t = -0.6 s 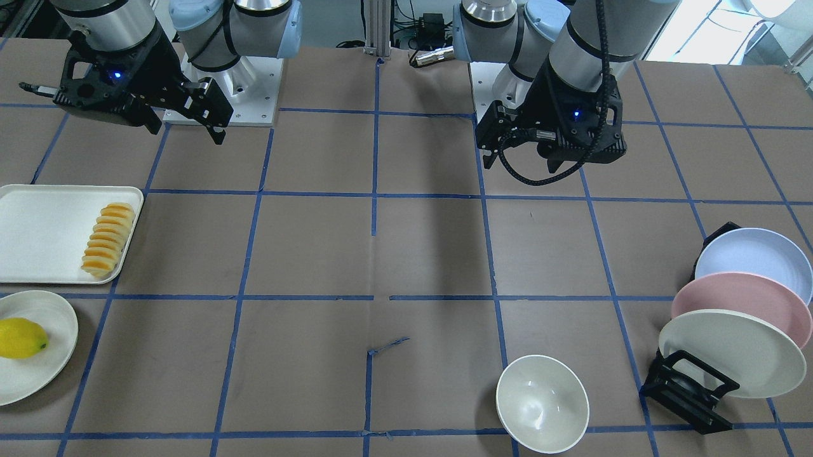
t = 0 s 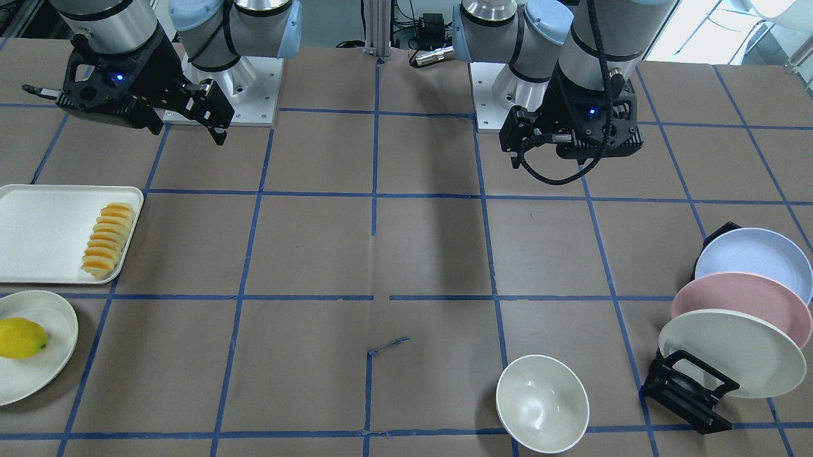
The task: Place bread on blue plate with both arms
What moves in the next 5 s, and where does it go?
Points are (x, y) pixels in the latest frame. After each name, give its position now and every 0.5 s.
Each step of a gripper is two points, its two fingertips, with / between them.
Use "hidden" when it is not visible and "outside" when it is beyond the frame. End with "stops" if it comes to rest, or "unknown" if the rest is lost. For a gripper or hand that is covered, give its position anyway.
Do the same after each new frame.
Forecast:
ridged bread loaf: (108, 239) (108, 239) (108, 239) (108, 239) (108, 239) (108, 239) (101, 237) (95, 232) (91, 221) (87, 211) (108, 203)
blue plate: (755, 268) (755, 268) (755, 268) (755, 268) (755, 268) (755, 268) (756, 263) (749, 253) (725, 234) (702, 215) (659, 211)
robot's left gripper: (576, 162)/(518, 165) (665, 164)/(617, 182) (747, 183)/(719, 213) (790, 205)/(771, 239) (787, 218)/(769, 252) (780, 228)/(767, 253) (781, 231)/(781, 232) (782, 227)/(782, 227) (778, 218)/(778, 218) (761, 197)/(761, 197) (702, 206)/(702, 206)
robot's right gripper: (222, 142)/(164, 132) (216, 147)/(158, 136) (179, 188)/(124, 174) (130, 225)/(79, 216) (115, 241)/(68, 234) (116, 244)/(73, 238) (114, 241)/(92, 239) (89, 236)/(84, 235) (51, 227)/(45, 227) (61, 218)/(55, 217) (116, 208)/(110, 207)

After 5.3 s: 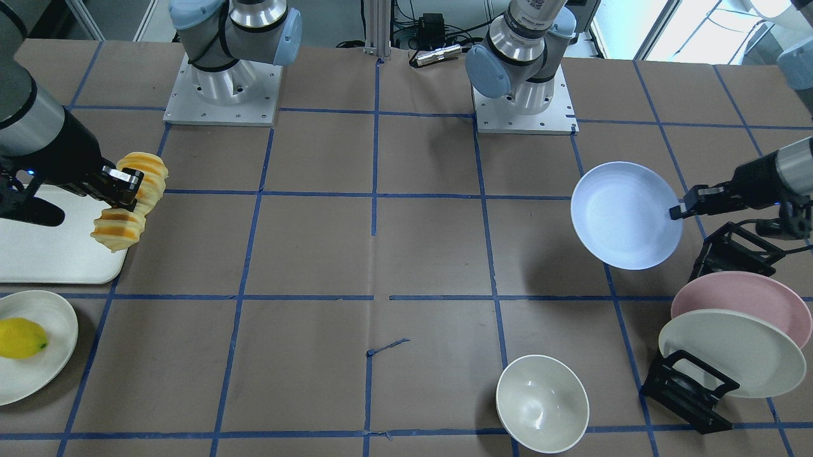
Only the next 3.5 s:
ridged bread loaf: (131, 201) (187, 205) (244, 210) (300, 239) (356, 276) (377, 296) (384, 304) (384, 302)
blue plate: (626, 215) (522, 249) (418, 284) (385, 294) (373, 297) stops
robot's left gripper: (646, 222)/(646, 222) (526, 266)/(526, 266) (445, 291)/(445, 291) (420, 292)/(420, 292) (457, 300)/(441, 300) (528, 260)/(483, 268) (567, 200)/(513, 208) (550, 187)/(492, 187)
robot's right gripper: (143, 206)/(137, 205) (202, 206)/(196, 205) (262, 217)/(257, 216) (329, 241)/(324, 240) (360, 263)/(355, 263) (368, 288)/(363, 289) (388, 291)/(347, 295) (345, 258)/(292, 259)

